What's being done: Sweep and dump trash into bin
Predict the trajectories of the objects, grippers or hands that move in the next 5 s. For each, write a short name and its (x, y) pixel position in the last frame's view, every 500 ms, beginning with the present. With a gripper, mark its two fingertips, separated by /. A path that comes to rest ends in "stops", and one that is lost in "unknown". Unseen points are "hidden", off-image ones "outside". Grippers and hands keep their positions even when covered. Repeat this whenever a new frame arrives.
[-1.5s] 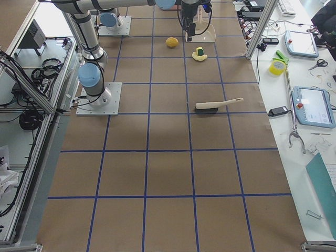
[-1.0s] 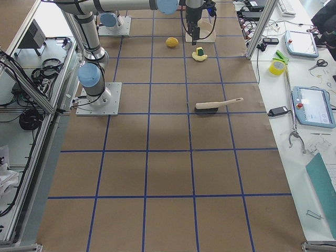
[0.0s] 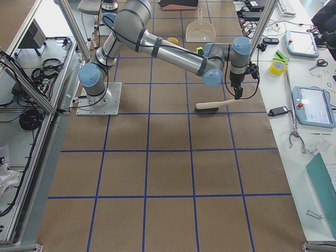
beige hand brush with black bristles: (212, 106) (212, 106) (212, 106) (212, 106) (212, 106) (213, 106) (213, 100) (213, 87) (210, 77) (207, 68) (203, 63)
robot's left gripper: outside/(186, 0) (198, 0)/(188, 4) outside/(194, 3) outside/(203, 2) (194, 4)/(204, 6) (195, 11)/(206, 11) (195, 16)/(205, 16) (197, 17)/(204, 17) (200, 15)/(204, 15) (200, 16)/(204, 16) (200, 20)/(204, 19)
robot's right gripper: (233, 88)/(236, 99) (235, 94)/(238, 106) (233, 95)/(237, 106) (233, 99)/(236, 106) (233, 101)/(235, 105) (233, 102)/(234, 105) (236, 96)/(237, 99) (236, 82)/(237, 86) (232, 72)/(232, 75) (229, 66)/(229, 69) (225, 60)/(225, 62)

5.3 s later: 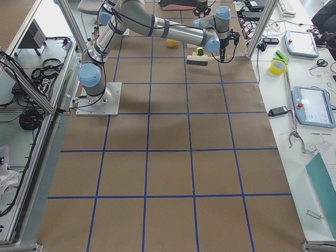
beige hand brush with black bristles: (201, 60) (202, 59) (204, 58) (205, 56) (204, 51) (202, 45) (201, 41) (193, 40) (186, 39) (179, 40) (172, 43)
beige dustpan: (202, 36) (202, 36) (202, 36) (202, 36) (202, 36) (202, 36) (202, 36) (202, 35) (202, 34) (195, 33) (185, 30)
green and yellow sponge: (200, 51) (200, 51) (200, 50) (200, 50) hidden hidden hidden hidden (198, 33) hidden hidden
pale yellow curved peel: (200, 57) (200, 56) (200, 55) (200, 54) hidden hidden hidden hidden (198, 35) hidden hidden
robot's left gripper: (199, 20)/(203, 20) (199, 20)/(203, 20) (199, 21)/(203, 20) (199, 21)/(203, 21) (199, 21)/(203, 21) (199, 21)/(203, 21) (199, 21)/(203, 21) (199, 21)/(203, 21) (200, 19)/(204, 19) (198, 14)/(202, 14) (189, 10)/(193, 11)
robot's right gripper: (222, 59)/(222, 62) (220, 60)/(219, 63) (222, 58)/(221, 61) (225, 56)/(225, 58) (224, 51)/(223, 53) (223, 45)/(223, 48) (219, 39)/(218, 42) (218, 38)/(217, 41) (210, 40)/(209, 43) (196, 51)/(195, 53) (190, 54)/(188, 56)

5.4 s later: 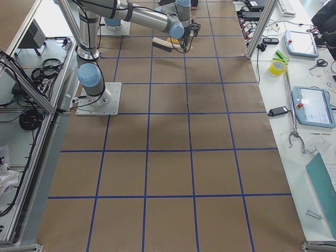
beige hand brush with black bristles: (166, 45) (168, 46) (170, 47) (172, 47) (174, 44) (175, 42) (177, 39) (178, 37) (175, 41) stops
orange-yellow potato-shaped lump: (172, 42) (172, 42) (173, 41) (173, 41) (174, 39) hidden hidden hidden (176, 35) stops
robot's left gripper: (184, 10)/(187, 10) (177, 12)/(181, 12) (173, 14)/(177, 14) stops
robot's right gripper: (186, 49)/(185, 52) (189, 48)/(188, 50) (191, 47)/(191, 50) (192, 48)/(191, 50) (193, 45)/(192, 47) (196, 42)/(195, 44) (197, 38)/(196, 41) (196, 39)/(195, 41) (193, 42)/(192, 45) stops

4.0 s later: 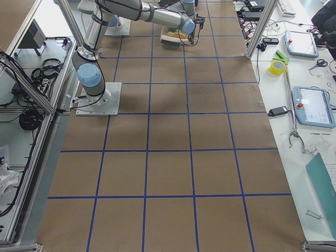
beige hand brush with black bristles: (174, 41) (174, 40) (175, 39) (175, 38) (178, 41) (181, 44) (187, 59) (195, 78) (201, 95) (203, 100) (204, 105)
beige dustpan: (175, 32) (176, 31) (176, 29) (177, 28) (178, 26) (180, 25) hidden hidden hidden hidden hidden
pale yellow curved peel: (173, 34) (175, 33) (177, 32) (179, 32) (180, 31) (181, 31) hidden hidden hidden hidden hidden
robot's left gripper: (173, 16)/(177, 16) (174, 15)/(177, 15) (174, 15)/(177, 15) (174, 15)/(178, 15) (175, 17)/(179, 16) (175, 16)/(179, 15) (180, 12)/(184, 11) outside outside outside outside
robot's right gripper: (193, 42)/(192, 45) (192, 42)/(191, 44) (192, 41)/(191, 43) (193, 39)/(193, 41) (194, 39)/(194, 42) (200, 44)/(200, 46) (209, 54)/(209, 57) (219, 76)/(219, 79) (224, 95)/(225, 98) (225, 103)/(225, 107) (227, 103)/(228, 107)

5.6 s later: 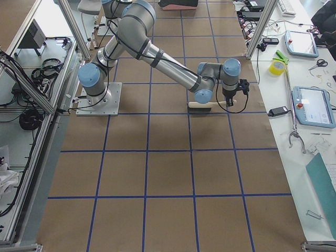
robot's right gripper: (227, 104)/(228, 107) (228, 103)/(228, 107) (226, 103)/(227, 108) (226, 101)/(228, 110) (222, 87)/(223, 97) (204, 52)/(206, 62) (193, 36)/(194, 45) (187, 38)/(188, 47) stops

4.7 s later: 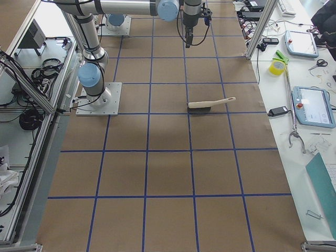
beige dustpan: hidden hidden (200, 20) (201, 25) (201, 29) stops
robot's left gripper: outside outside outside (201, 11)/(205, 11) (201, 14)/(205, 14) (200, 14)/(203, 14) stops

